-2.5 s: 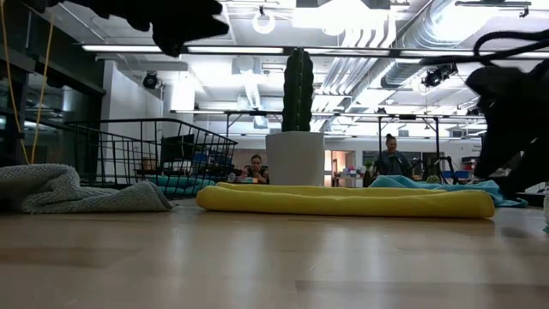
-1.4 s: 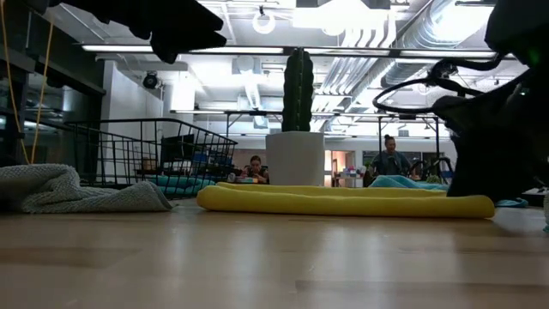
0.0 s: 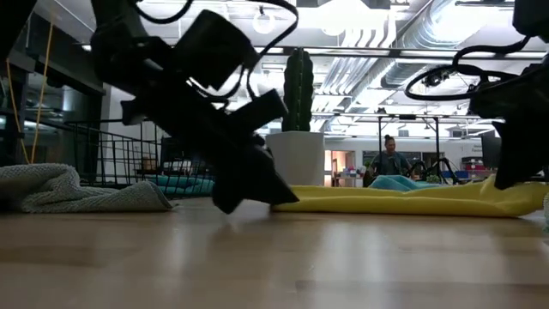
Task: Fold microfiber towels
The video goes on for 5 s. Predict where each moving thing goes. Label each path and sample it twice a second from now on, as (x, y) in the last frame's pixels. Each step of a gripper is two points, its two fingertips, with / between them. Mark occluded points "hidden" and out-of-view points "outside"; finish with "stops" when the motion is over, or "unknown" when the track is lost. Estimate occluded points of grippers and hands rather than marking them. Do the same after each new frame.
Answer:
yellow microfiber towel: (412, 200) (409, 183) (396, 176) (372, 181) (356, 187) (345, 188) (331, 190) (323, 192) (323, 194) (323, 194) (319, 191)
robot's left gripper: (297, 194)/(297, 195) (296, 198)/(296, 198) (295, 199)/(295, 199) (295, 199)/(295, 199) (296, 197)/(296, 197) (297, 196)/(297, 196) (295, 195)/(295, 195) (283, 149)/(283, 149) (280, 121)/(280, 122) (292, 153)/(294, 167) (286, 160)/(288, 167)
robot's right gripper: (503, 188)/(503, 188) (468, 133)/(468, 133) (409, 118)/(409, 118) (346, 137)/(346, 137) (315, 159)/(315, 159) (304, 162)/(306, 164) (282, 120)/(295, 139) (326, 103)/(337, 114) (334, 109)/(344, 117) stops

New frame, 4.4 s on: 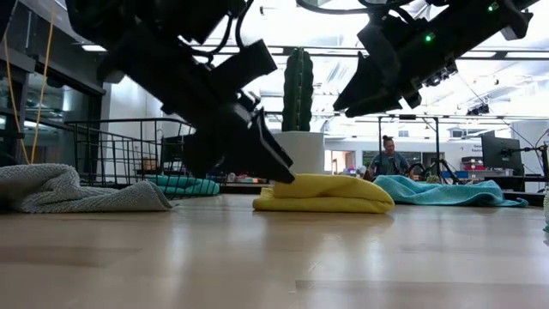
yellow microfiber towel: (323, 195) (323, 192) (303, 185) (300, 189) (299, 192) (299, 194) (298, 196) (288, 194) (249, 118) (195, 93) (173, 144)
robot's left gripper: (291, 148)/(293, 161) (289, 161)/(293, 172) (274, 143)/(274, 143) (266, 174)/(266, 181) (250, 132)/(252, 149) (296, 160)/(293, 173) (288, 190)/(282, 203) (275, 194)/(275, 195) (241, 77)/(241, 77) (194, 47)/(194, 47) (180, 124)/(180, 124)

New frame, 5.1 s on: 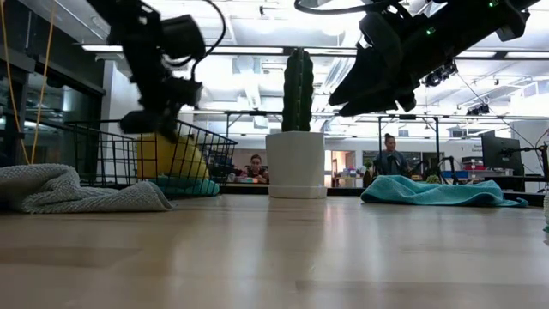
yellow microfiber towel: (170, 158) (160, 173) (135, 165) (137, 167) (137, 168) (137, 175) (137, 178) (136, 181) (141, 183) (151, 184) (158, 185)
black wire basket: (152, 159) (133, 155) (128, 154) (128, 154) (129, 154) (133, 154) (134, 154) (135, 154) (141, 155) (150, 157) (158, 158)
folded teal towel: (180, 186) (178, 189) (174, 189) (176, 188) (177, 188) (178, 190) (180, 190) (181, 190) (184, 189) (189, 189) (194, 189)
robot's left gripper: (173, 132)/(173, 132) (157, 153)/(157, 153) (132, 136)/(132, 136) (134, 142)/(133, 142) (154, 130)/(138, 133) (162, 126)/(155, 125) (150, 166)/(150, 166) (174, 137)/(174, 137) (207, 134)/(207, 134) (212, 126)/(212, 126) (215, 124)/(215, 124)

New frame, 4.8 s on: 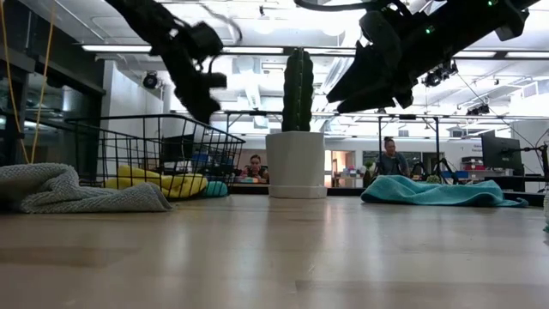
yellow microfiber towel: (156, 185) (162, 185) (166, 185) stops
grey microfiber towel: (64, 191) (64, 191) (64, 191) (64, 191) (64, 191) (64, 191) (64, 191) (64, 191) (64, 191) (64, 191) (82, 193)
black wire basket: (155, 158) (162, 159) (167, 160) stops
robot's left gripper: (208, 121)/(208, 121) (206, 147)/(206, 147) (210, 139)/(210, 139) (215, 112)/(215, 112) outside outside outside outside outside outside outside
robot's right gripper: (327, 101)/(337, 111) (327, 101)/(337, 111) (327, 101)/(337, 111) (327, 101)/(337, 111) (327, 101)/(337, 111) (313, 83)/(321, 99) (200, 141)/(209, 146) (164, 195)/(175, 191) (162, 196)/(173, 191) (150, 213)/(163, 208) (186, 207)/(187, 207)

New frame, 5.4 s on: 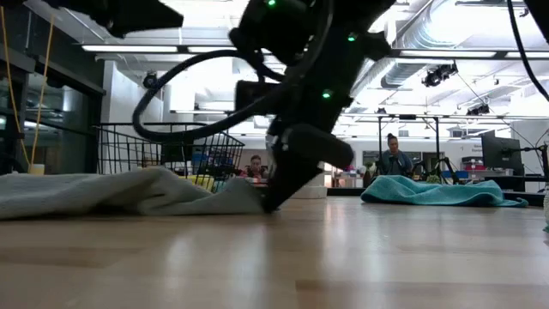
grey microfiber towel: (118, 195) (172, 197) (209, 199) (220, 199) stops
robot's left gripper: (182, 7)/(183, 4) (192, 52)/(193, 49) (230, 155)/(235, 158) (273, 160)/(284, 164) (258, 174)/(267, 177) (259, 175)/(265, 178) (258, 186)/(261, 188) (264, 185)/(267, 186) (261, 181)/(262, 182) (261, 182)/(261, 183) (258, 185)/(259, 185)
robot's right gripper: (274, 214)/(274, 214) (348, 198)/(348, 198) (417, 215)/(417, 215) (436, 212)/(436, 212) (425, 208)/(425, 208) (422, 206)/(422, 206) (420, 204)/(420, 204) stops

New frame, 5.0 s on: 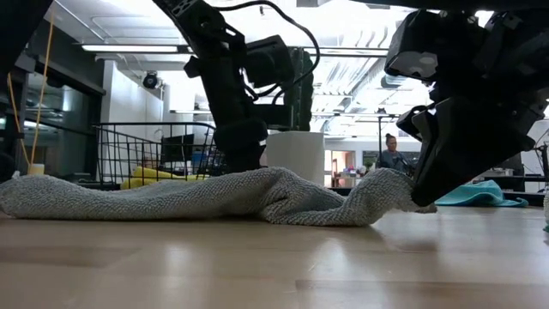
grey microfiber towel: (219, 197) (228, 183) (237, 168) (260, 138) (304, 116) (338, 126) (339, 123) (342, 142) (337, 164) (329, 180) (333, 191)
robot's left gripper: (258, 185)/(259, 185) (261, 184)/(261, 184) (260, 149)/(260, 149) outside outside (276, 4)/(276, 4) (268, 29)/(268, 29) (229, 39)/(229, 39) (154, 118)/(154, 118) (135, 80)/(135, 80) (207, 125)/(207, 125)
robot's right gripper: (417, 201)/(417, 201) (417, 201)/(417, 201) (429, 206)/(428, 206) (394, 80)/(394, 80) (390, 30)/(390, 30) (404, 17)/(404, 17) (409, 19)/(409, 19) (466, 81)/(466, 81) outside outside (446, 159)/(446, 159)

